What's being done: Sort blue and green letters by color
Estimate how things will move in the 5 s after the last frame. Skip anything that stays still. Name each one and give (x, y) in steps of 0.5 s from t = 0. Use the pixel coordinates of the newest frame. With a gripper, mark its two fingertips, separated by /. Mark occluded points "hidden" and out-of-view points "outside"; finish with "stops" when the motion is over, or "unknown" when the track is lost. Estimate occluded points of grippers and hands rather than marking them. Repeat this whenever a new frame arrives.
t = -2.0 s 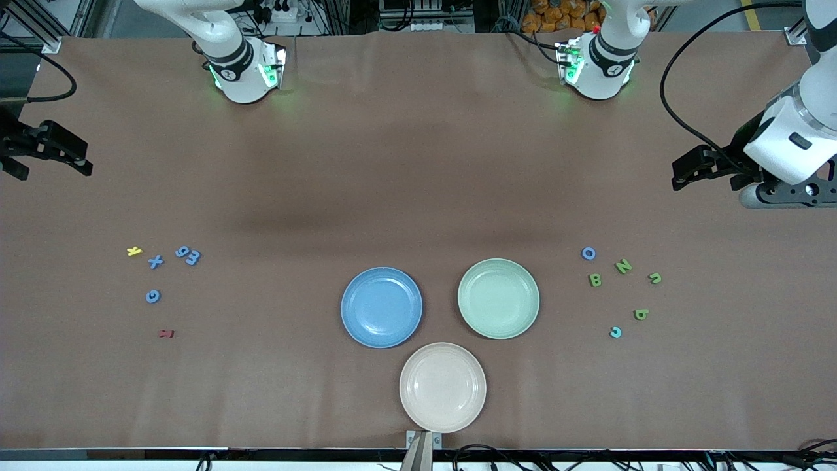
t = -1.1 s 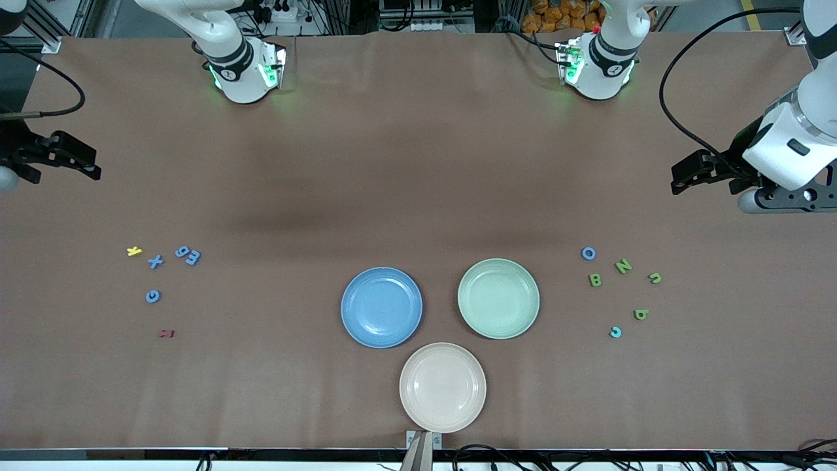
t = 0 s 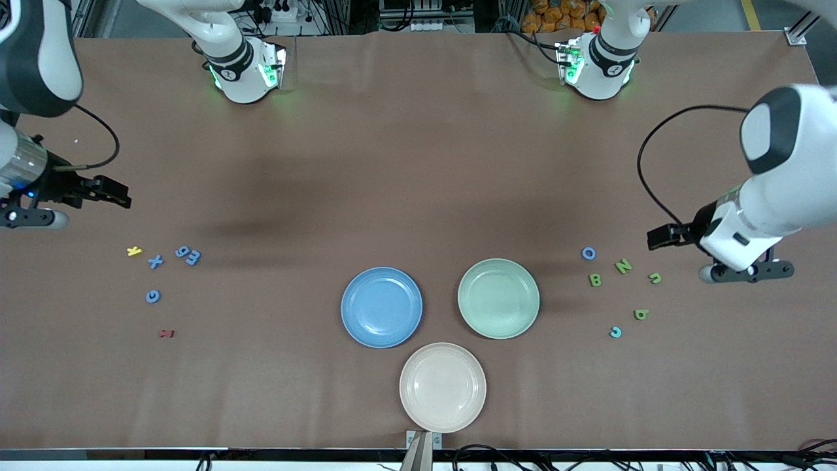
green letter N: (623, 266) (623, 266) (623, 266) (623, 266) (623, 266) (623, 266) (623, 266) (623, 266) (623, 268) (605, 271) (568, 275)
robot's left gripper: (651, 246)/(695, 243) (624, 274)/(661, 271) (630, 275)/(663, 269) (615, 279)/(645, 267) (609, 276)/(638, 263) (609, 273)/(637, 260) (611, 271)/(637, 259) (619, 269)/(633, 262) (622, 268)/(632, 264) (620, 274)/(631, 270) (575, 278)/(587, 275)
robot's right gripper: (83, 204)/(128, 204) (96, 239)/(136, 236) (111, 271)/(149, 265) (109, 287)/(146, 279) (119, 296)/(154, 288) (124, 304)/(160, 295) (132, 306)/(166, 297) (136, 303)/(170, 295) (134, 299)/(168, 291) (141, 297)/(165, 292) (147, 296)/(159, 293)

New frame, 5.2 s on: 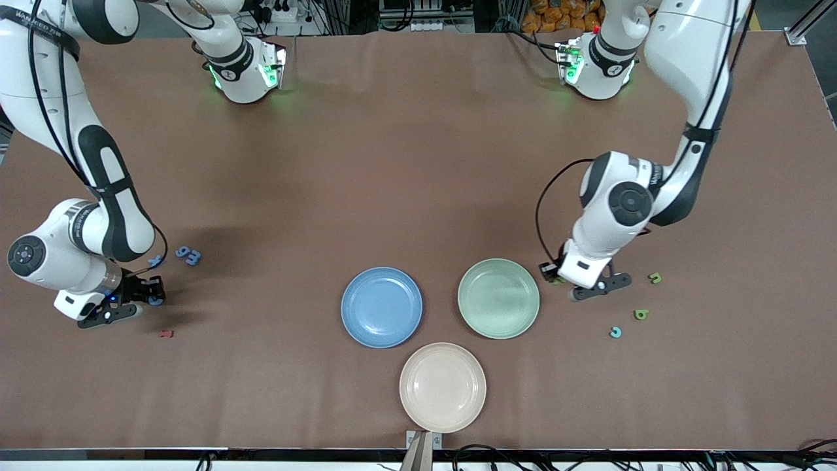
blue letter G: (156, 300) (171, 310) (225, 316) (300, 309) (357, 308) (375, 316) stops
green letter N: (552, 276) (506, 285) (504, 292) stops
green letter B: hidden (595, 280) (595, 280) hidden (595, 280) (595, 280) (595, 280) (595, 280) (595, 280) (584, 288) (526, 282)
robot's left gripper: (549, 279)/(561, 275) (506, 287)/(518, 282) (512, 294)/(546, 285) (563, 294)/(598, 292) (582, 280)/(617, 279) (586, 277)/(620, 276) (581, 279)/(615, 279) (583, 280)/(608, 279) (589, 281)/(599, 281) (585, 292)/(596, 291) (523, 284)/(533, 281)
robot's right gripper: (149, 299)/(162, 296) (165, 310)/(177, 307) (219, 313)/(231, 313) (296, 302)/(307, 306) (359, 302)/(367, 309) (358, 301)/(376, 318) (296, 304)/(321, 315) (214, 274)/(245, 279) (148, 260)/(181, 251) (142, 261)/(173, 245) (136, 264)/(167, 247)

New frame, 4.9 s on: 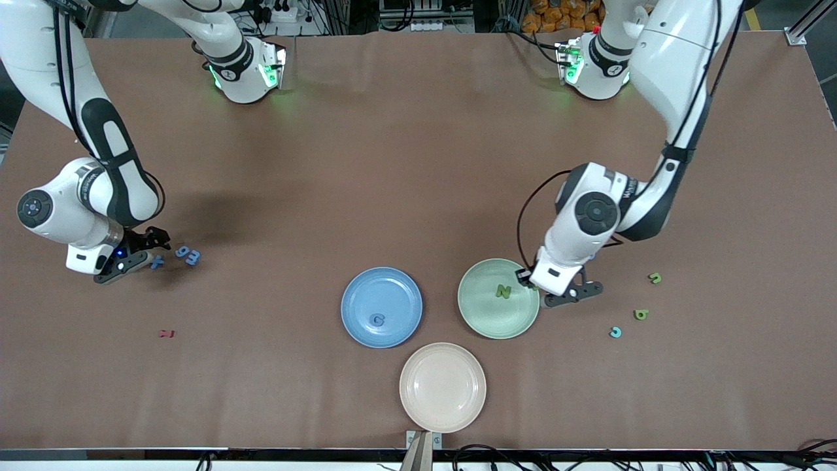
blue letter X: (156, 262) (156, 262) (156, 262) (156, 262) (157, 265) (162, 272) (181, 288) (249, 292) (318, 293) (370, 296) (377, 297)
green letter B: (527, 283) (512, 279) (504, 277) stops
green letter J: (655, 277) (655, 277) (655, 277) hidden hidden (655, 277) (655, 277) (655, 277) (655, 278) (651, 281) (614, 289)
robot's left gripper: (528, 285)/(539, 282) (498, 287)/(517, 280) (530, 292)/(565, 286) (575, 293)/(611, 291) (624, 288)/(660, 287) (645, 284)/(680, 285) (636, 281)/(670, 282) (635, 277)/(668, 278) (652, 279)/(664, 280) (649, 284)/(660, 285) (613, 292)/(625, 291)
robot's right gripper: (136, 264)/(167, 247) (137, 265)/(168, 249) (137, 268)/(168, 252) (140, 269)/(169, 255) (148, 269)/(161, 262) (150, 274)/(161, 268) (177, 290)/(188, 284) (244, 298)/(256, 294) (313, 290)/(325, 291) (365, 293)/(376, 297) (334, 293)/(360, 302)

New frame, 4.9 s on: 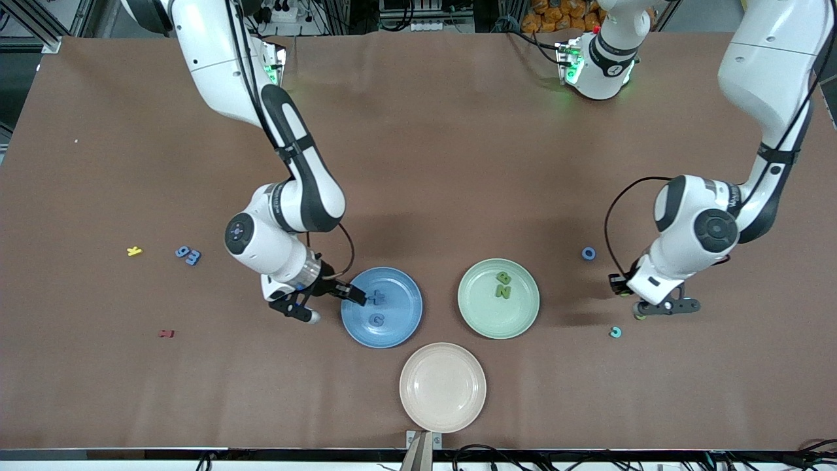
green letter J: (620, 289) (563, 285) (510, 281) stops
green letter P: (641, 314) (641, 314) (641, 314) (641, 314) (641, 314) (641, 314) (641, 314) (641, 314) (641, 314) (641, 314) (617, 311)
robot's left gripper: (619, 292)/(630, 291) (557, 287)/(568, 284) (514, 283)/(524, 279) (516, 291)/(548, 282) (566, 301)/(602, 299) (613, 301)/(650, 308) (633, 303)/(668, 315) (628, 307)/(662, 318) (631, 312)/(654, 319) (635, 316)/(646, 319) (631, 317)/(642, 320)
robot's right gripper: (341, 293)/(365, 302) (245, 289)/(277, 291) (192, 267)/(225, 264) (167, 260)/(199, 245) (158, 258)/(188, 242) (163, 260)/(193, 243) (167, 255)/(197, 239) (168, 255)/(198, 240) (168, 255)/(198, 241) (176, 255)/(190, 248) (178, 260)/(191, 254)

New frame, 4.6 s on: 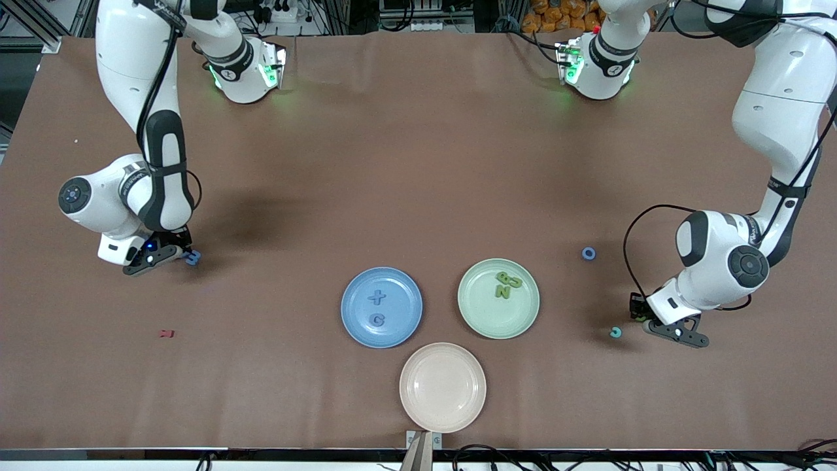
rounded blue letter: (184, 253) (188, 265) (217, 276) (264, 288) (309, 291) (359, 288) (390, 286) stops
green letter P: (641, 314) (611, 310) (567, 301) (512, 287) (524, 298) stops
robot's left gripper: (634, 316)/(645, 319) (624, 316)/(636, 318) (553, 301)/(564, 300) (513, 288)/(524, 285) (521, 296)/(554, 290) (575, 302)/(612, 300) (635, 304)/(673, 304) (653, 282)/(694, 280) (669, 233)/(713, 229) (696, 193)/(746, 191) (706, 172)/(758, 172)
robot's right gripper: (177, 255)/(189, 249) (179, 264)/(192, 258) (196, 282)/(208, 276) (259, 288)/(272, 285) (303, 288)/(316, 288) (353, 284)/(365, 287) (371, 285)/(395, 293) (332, 293)/(360, 303) (273, 286)/(302, 294) (211, 272)/(243, 280) (195, 267)/(228, 274)

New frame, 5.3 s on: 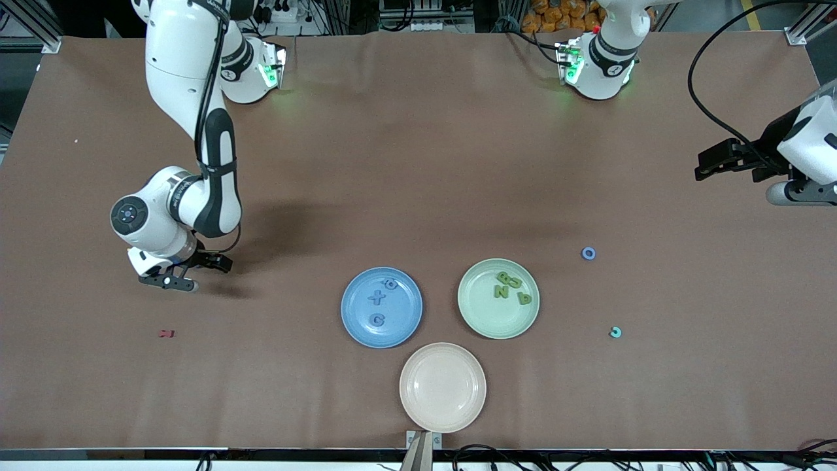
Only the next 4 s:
blue letter E: hidden (196, 260) (196, 260) (196, 260) (199, 263) (210, 271) (248, 293) (310, 302) (355, 311)
robot's left gripper: (698, 176)/(750, 177) (703, 184)/(755, 184) (705, 192)/(757, 192) stops
robot's right gripper: (194, 263)/(226, 269) (181, 262)/(213, 267) (184, 260)/(214, 265) (185, 258)/(214, 263) (195, 261)/(206, 263) (207, 266)/(215, 268) (240, 291)/(248, 293) (308, 301)/(316, 305) (356, 312)/(361, 318)

